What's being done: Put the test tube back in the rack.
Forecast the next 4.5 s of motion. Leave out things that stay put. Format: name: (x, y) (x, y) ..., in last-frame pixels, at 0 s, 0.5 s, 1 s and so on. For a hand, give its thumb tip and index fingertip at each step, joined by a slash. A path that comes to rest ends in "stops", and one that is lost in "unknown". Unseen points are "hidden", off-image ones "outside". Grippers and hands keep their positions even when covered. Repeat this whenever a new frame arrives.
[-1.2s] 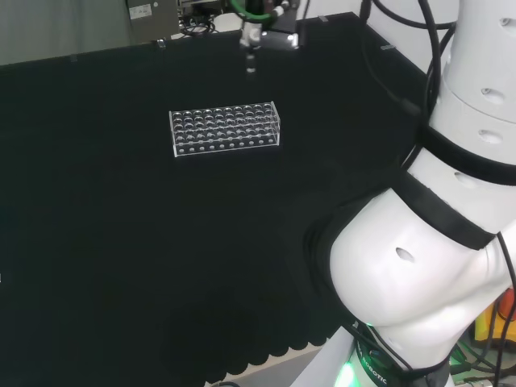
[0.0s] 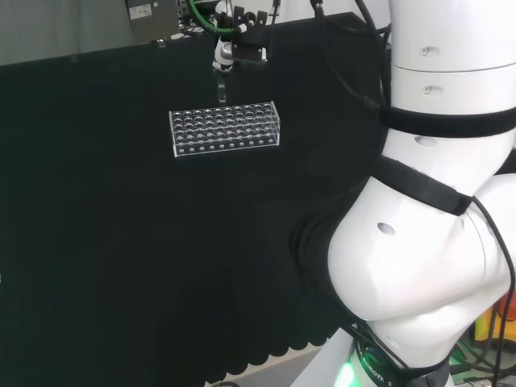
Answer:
clear glass test tube: (221, 76) (220, 83) (219, 89) (218, 95) (218, 99) (219, 105) (219, 111) (220, 119) stops
white and black robot hand: (219, 73)/(225, 67) (218, 77)/(224, 72) (216, 82)/(222, 76) (216, 86)/(222, 80) (217, 90)/(222, 84) (217, 96)/(223, 89) (218, 102)/(223, 95) (223, 115)/(227, 105) (210, 103)/(223, 91) (198, 90)/(219, 78)

